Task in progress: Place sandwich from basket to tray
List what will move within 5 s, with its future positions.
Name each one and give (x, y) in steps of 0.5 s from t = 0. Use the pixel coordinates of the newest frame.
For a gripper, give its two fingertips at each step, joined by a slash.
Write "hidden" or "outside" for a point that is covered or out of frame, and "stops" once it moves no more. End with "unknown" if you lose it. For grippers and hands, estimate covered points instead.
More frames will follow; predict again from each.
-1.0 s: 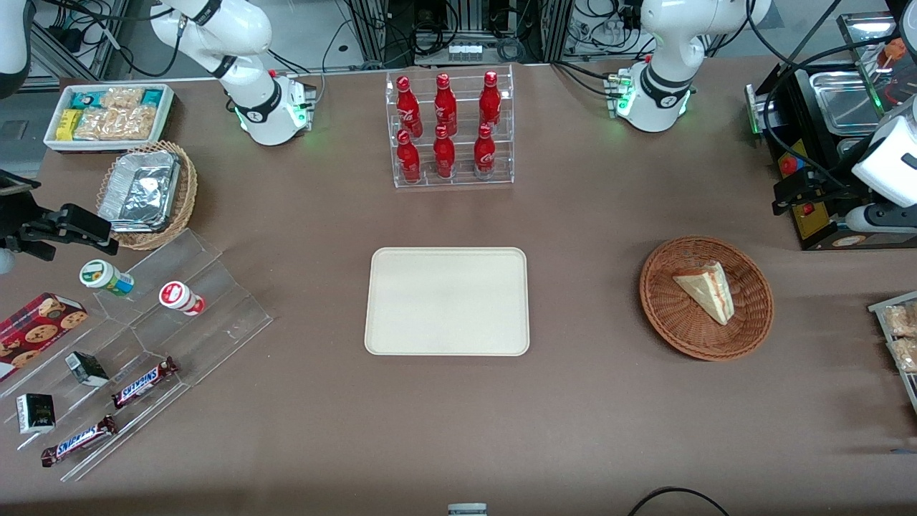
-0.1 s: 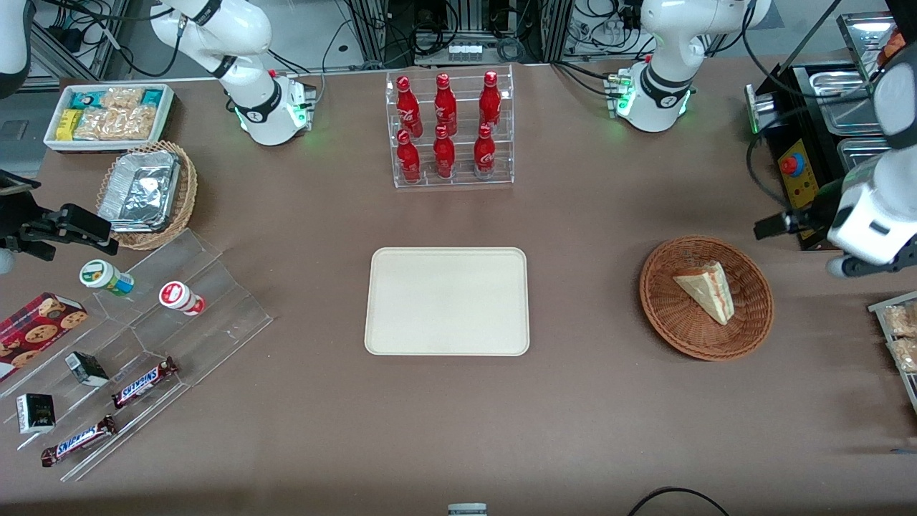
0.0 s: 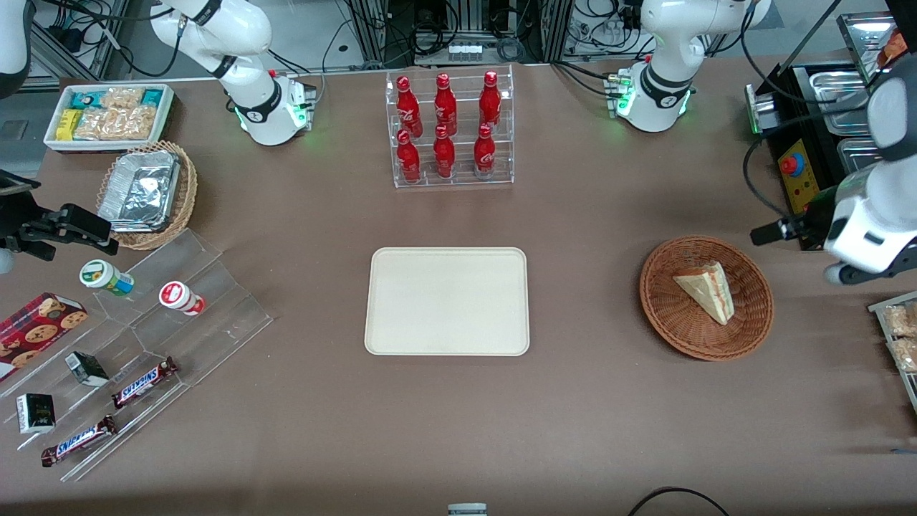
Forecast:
triangular sandwich: (708, 290) (708, 290) (708, 290) (708, 290) (708, 290) (710, 290) (700, 290) (653, 293) (572, 300) (521, 306) (497, 307)
gripper: (755, 238)/(804, 224) (734, 286)/(765, 258) (712, 298)/(733, 269) (708, 292)/(730, 264) (702, 286)/(724, 259) (703, 279)/(710, 268) (713, 273)/(717, 268) (650, 267)/(655, 263) (564, 274)/(570, 271) (511, 285)/(517, 282) (490, 288)/(497, 286)

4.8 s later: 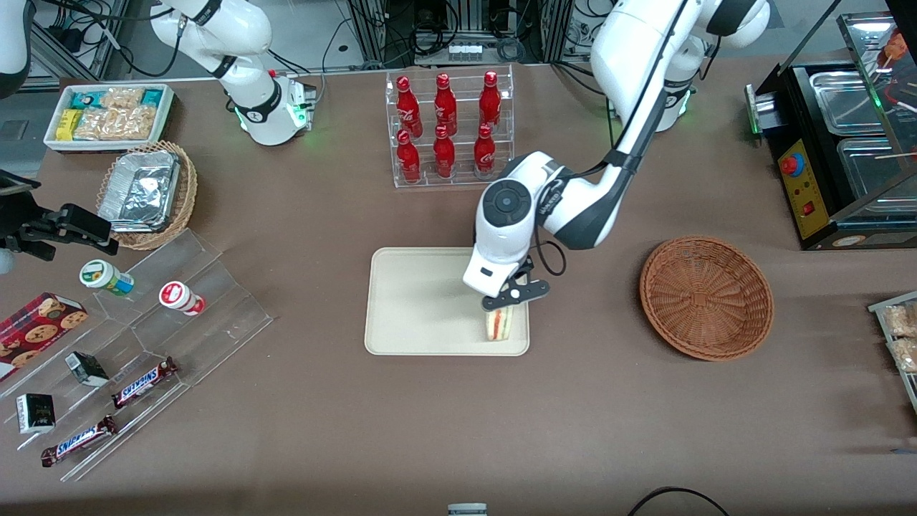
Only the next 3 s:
gripper: (496, 287)/(502, 285) (489, 288)/(495, 287) (483, 288)/(501, 284) (474, 295)/(513, 284) (532, 301)/(573, 278) (633, 278)/(680, 253) (732, 256)/(781, 236)

